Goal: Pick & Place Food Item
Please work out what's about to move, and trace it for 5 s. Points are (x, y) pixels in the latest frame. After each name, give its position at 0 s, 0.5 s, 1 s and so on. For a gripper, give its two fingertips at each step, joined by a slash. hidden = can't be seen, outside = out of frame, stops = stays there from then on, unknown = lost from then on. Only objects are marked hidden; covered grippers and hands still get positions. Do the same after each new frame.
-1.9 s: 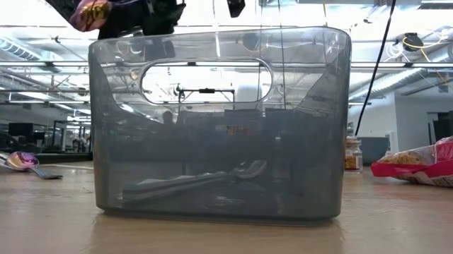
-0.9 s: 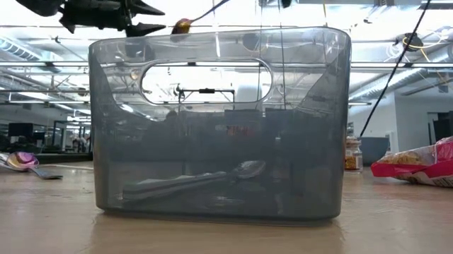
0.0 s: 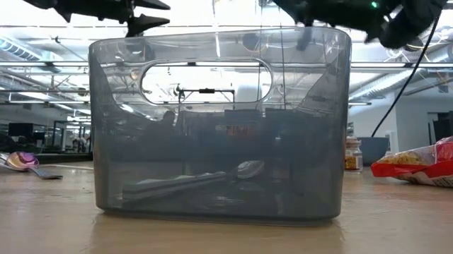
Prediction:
robot's left gripper: (172, 20)/(172, 7) (207, 13)/outside (210, 2)/outside outside outside outside outside outside outside outside outside
robot's right gripper: outside outside outside outside outside outside outside outside outside/(272, 14) outside/(273, 20) outside/(276, 16)

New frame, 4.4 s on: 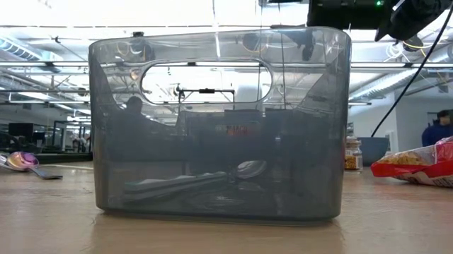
iridescent metal spoon: hidden hidden hidden (200, 65) (192, 78) (185, 91) (182, 104) (183, 125) (180, 145) (198, 153) (214, 155)
translucent grey plastic bin: (220, 126) (220, 126) (220, 126) (220, 126) (206, 125) (192, 125) (183, 125) (181, 125) (185, 126) (202, 128) (215, 130)
spoon with teal and white handle: (193, 181) (193, 181) (193, 181) (193, 181) (187, 180) (181, 179) (176, 179) (175, 179) (177, 178) (197, 178) (213, 178)
robot's left gripper: outside outside outside (247, 30)/(247, 29) (258, 44)/(258, 43) (257, 42)/(257, 42) (261, 58)/(262, 58) (265, 83)/(265, 82) (256, 107)/(257, 106) (270, 108)/(271, 108) (271, 113)/(274, 111)
robot's right gripper: outside/(273, 22) outside/(271, 17) outside/(306, 15) (310, 0)/(308, 23) (309, 17)/(308, 39) stops

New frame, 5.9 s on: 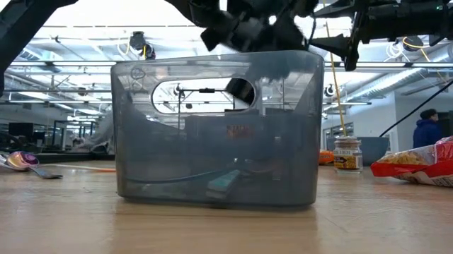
robot's left gripper: (315, 58)/(318, 53) outside outside (127, 23)/(128, 22) (123, 45)/(123, 42) (147, 46)/(148, 29) (177, 19)/outside (194, 42)/(202, 21) (200, 42)/(206, 20) (200, 45)/(205, 22) (199, 46)/(205, 23)
robot's right gripper: (312, 14)/(310, 38) (314, 20)/(312, 44) (315, 27)/(313, 53) (302, 46)/(305, 70) (281, 36)/(284, 59) (287, 20)/(285, 42) outside/(281, 10) outside/(278, 17) (299, 64)/(300, 78) (313, 103)/(320, 110) (307, 105)/(316, 113)

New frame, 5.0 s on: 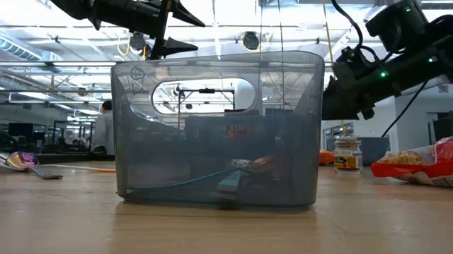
purple-label spice bottle with black cap: hidden hidden hidden hidden hidden (281, 121) (279, 94) (276, 66) (268, 51) (362, 159) (385, 158)
small glass jar with yellow label: (348, 155) (348, 155) (348, 155) (348, 155) (348, 155) (348, 155) (348, 155) (348, 155) (348, 155) (397, 154) (427, 154)
robot's left gripper: (199, 46)/(205, 23) (199, 46)/(205, 23) (199, 46)/(205, 24) (198, 49)/(205, 26) (198, 48)/(205, 26) (199, 48)/(205, 25) (197, 55)/(202, 32) (149, 106)/(154, 91) (163, 137)/(165, 127) (174, 136)/(177, 125) (161, 145)/(164, 142)
robot's right gripper: (307, 105)/(316, 113) (297, 107)/(305, 116) (293, 112)/(303, 120) (295, 113)/(302, 120) (293, 111)/(299, 118) (277, 90)/(281, 100) (280, 66)/(283, 75) (279, 33)/(281, 44) (272, 14)/(274, 23) (273, 17)/(273, 21) (273, 23)/(274, 29)

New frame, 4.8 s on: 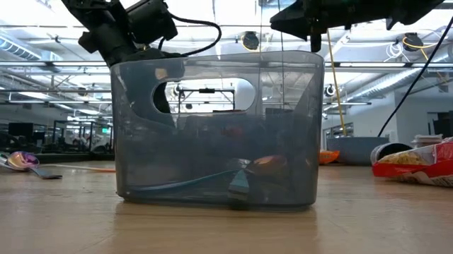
purple-label spice bottle with black cap: (390, 157) (379, 158) (382, 158) (382, 158) (382, 158) (382, 158) (381, 158) (380, 158) (380, 158) (372, 159) (364, 158)
robot's left gripper: (171, 139)/(174, 128) (164, 141)/(171, 142) (178, 132)/(188, 130) (180, 132)/(190, 129) (181, 98)/(190, 90) (191, 34)/(195, 12) (195, 20)/outside (197, 18)/outside (207, 6)/outside (214, 1)/outside outside
robot's right gripper: (273, 18)/(274, 23) (273, 23)/(274, 29) (273, 25)/(274, 30) (273, 27)/(274, 32) (273, 24)/(275, 31) outside outside/(274, 6) (343, 51)/(315, 58) (409, 122)/(374, 123) (386, 145)/(354, 141) (384, 149)/(356, 147)

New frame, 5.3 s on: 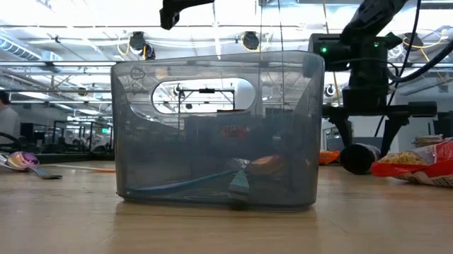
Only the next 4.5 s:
purple-label spice bottle with black cap: (360, 158) (358, 158) (356, 157) (344, 135) (305, 47) hidden hidden hidden hidden hidden
robot's right gripper: (382, 156)/(353, 154) (384, 165)/(355, 164) (377, 165)/(355, 163) (365, 151)/(346, 147) (296, 44)/(292, 48) outside outside outside outside outside

